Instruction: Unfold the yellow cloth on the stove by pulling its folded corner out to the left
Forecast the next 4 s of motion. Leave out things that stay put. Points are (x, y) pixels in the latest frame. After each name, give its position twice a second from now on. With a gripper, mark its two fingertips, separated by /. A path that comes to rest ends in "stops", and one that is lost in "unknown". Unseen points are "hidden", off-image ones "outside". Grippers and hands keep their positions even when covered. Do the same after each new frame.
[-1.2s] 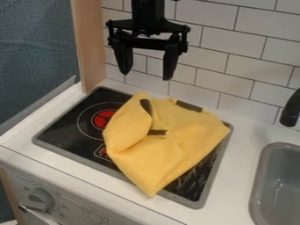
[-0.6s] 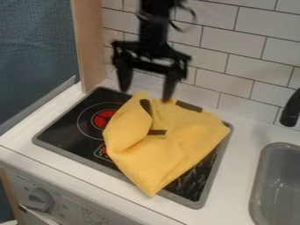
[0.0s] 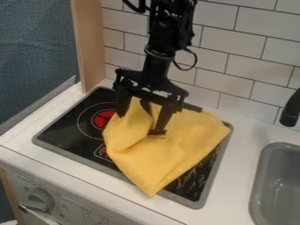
yellow cloth: (161, 138) (161, 139) (162, 139) (159, 139) (150, 136) (139, 134) (135, 136) (134, 137) (133, 139)
black robot gripper: (120, 117)/(158, 132) (122, 127)/(155, 140) (130, 126)/(146, 133) (112, 125)/(121, 125) (77, 127)/(87, 124) (52, 135)/(64, 134) (41, 140)/(72, 133) (35, 133)/(77, 122) (30, 107)/(75, 98)

